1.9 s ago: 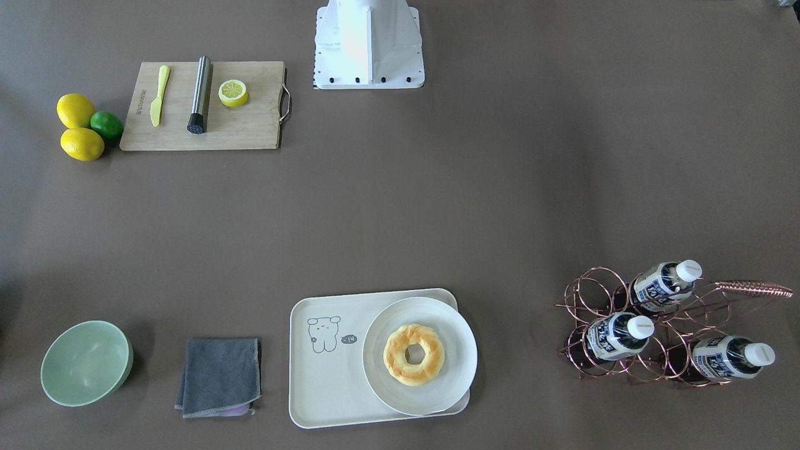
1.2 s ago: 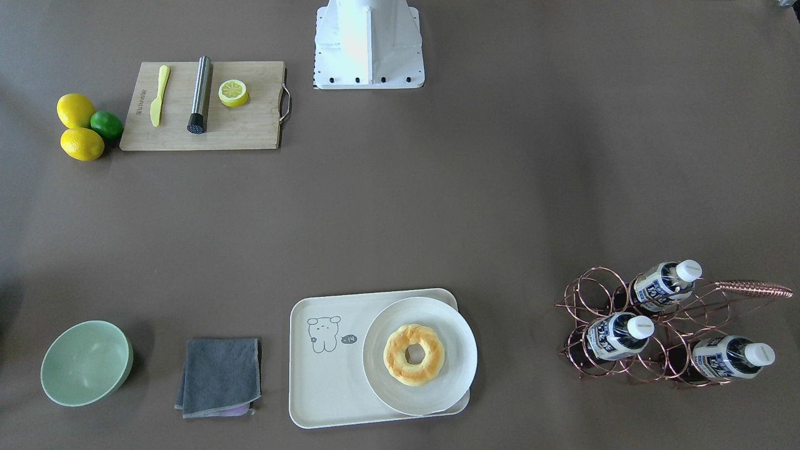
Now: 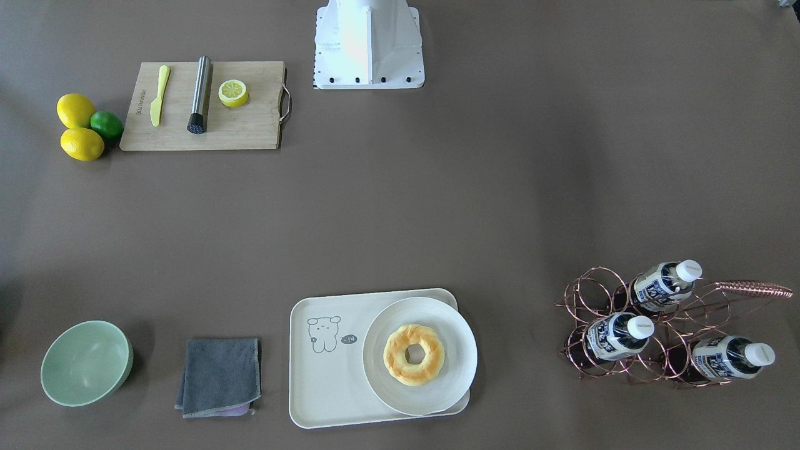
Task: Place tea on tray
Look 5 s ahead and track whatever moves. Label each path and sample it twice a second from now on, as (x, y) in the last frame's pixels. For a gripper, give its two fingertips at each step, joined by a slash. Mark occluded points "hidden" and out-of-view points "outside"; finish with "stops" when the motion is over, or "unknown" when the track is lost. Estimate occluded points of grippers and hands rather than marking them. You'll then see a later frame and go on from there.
robot's left gripper: outside outside outside outside outside outside outside outside/(748, 176) (762, 206)/(700, 191) (736, 235)/(676, 224) (720, 255)/(664, 248)

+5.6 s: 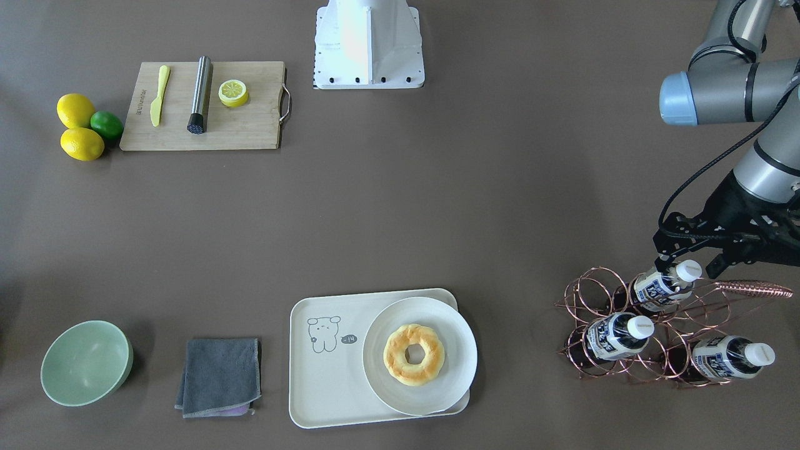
tea bottle with white cap: (656, 288) (663, 288) (670, 288) (697, 271) (737, 244) (706, 210) (601, 172) (506, 151) (429, 153) (371, 156) (370, 162)
robot's left gripper: (710, 272)/(659, 266) (698, 276)/(665, 272) (702, 275)/(682, 273) (734, 264)/(713, 262) outside (791, 168)/(765, 165) (656, 129)/(633, 129) (528, 107)/(506, 108) (411, 109)/(391, 111) (378, 124)/(359, 125) (373, 137)/(354, 138)

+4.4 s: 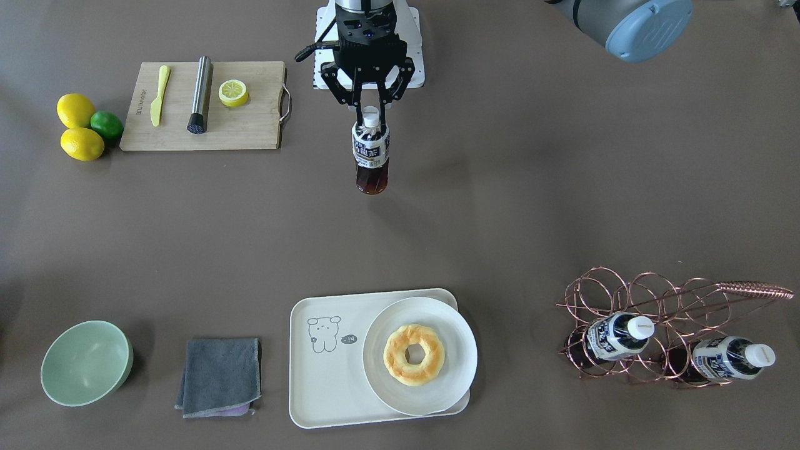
tea bottle with white cap: (371, 155) (370, 161) (368, 166) (368, 170) stops
robot's left gripper: (380, 121)/(361, 122) (373, 135)/(354, 136) (373, 139)/(354, 140) (374, 141)/(356, 142) (382, 143)/(354, 144) (394, 138)/(342, 138) (452, 167)/(396, 168) (547, 201)/(489, 203) (660, 202)/(605, 211) outside/(757, 199) outside
robot's right gripper: outside outside outside outside outside outside outside outside outside (183, 188)/(115, 198) (285, 165)/(222, 177)

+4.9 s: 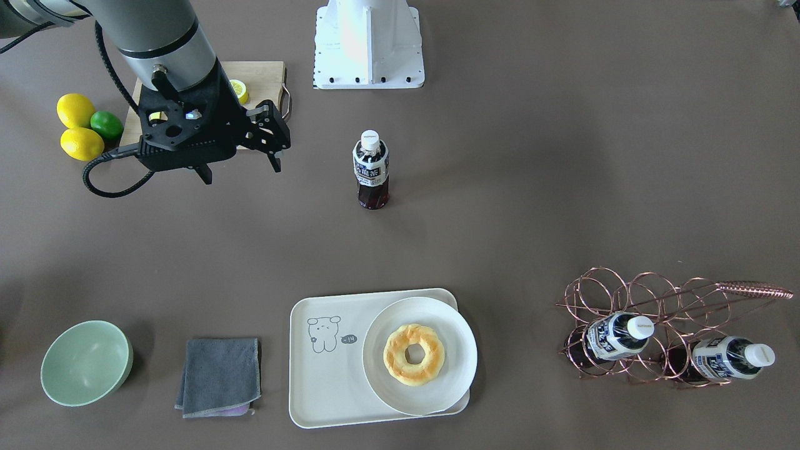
tea bottle with white cap: (371, 172) (371, 172) (371, 172) (371, 172) (371, 172) (371, 172) (371, 172) (367, 177) (362, 181) (343, 239) (319, 312)
robot's right gripper: (276, 169)/(212, 180) (342, 148)/(284, 160) (381, 132)/(327, 142) (392, 139)/(341, 149) (389, 143)/(344, 151) (388, 142)/(347, 148) (387, 141)/(351, 146) (379, 147)/(361, 149) (373, 147)/(353, 149) (344, 193)/(321, 195) (320, 290)/(296, 292)

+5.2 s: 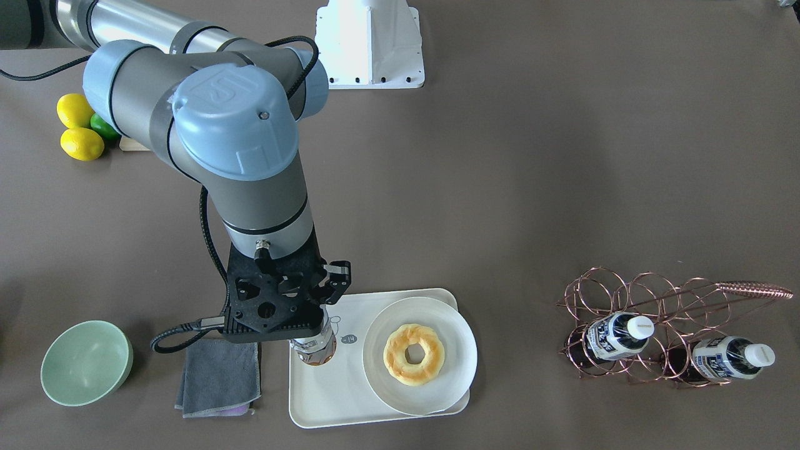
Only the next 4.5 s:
tea bottle with white cap: (311, 337) (309, 344) (307, 351) stops
robot's right gripper: (315, 313)/(291, 315) (312, 340)/(289, 342) (314, 337)/(291, 340) (334, 331)/(270, 339) (324, 298)/(256, 306) (211, 233)/(142, 238) (46, 208)/outside outside outside outside

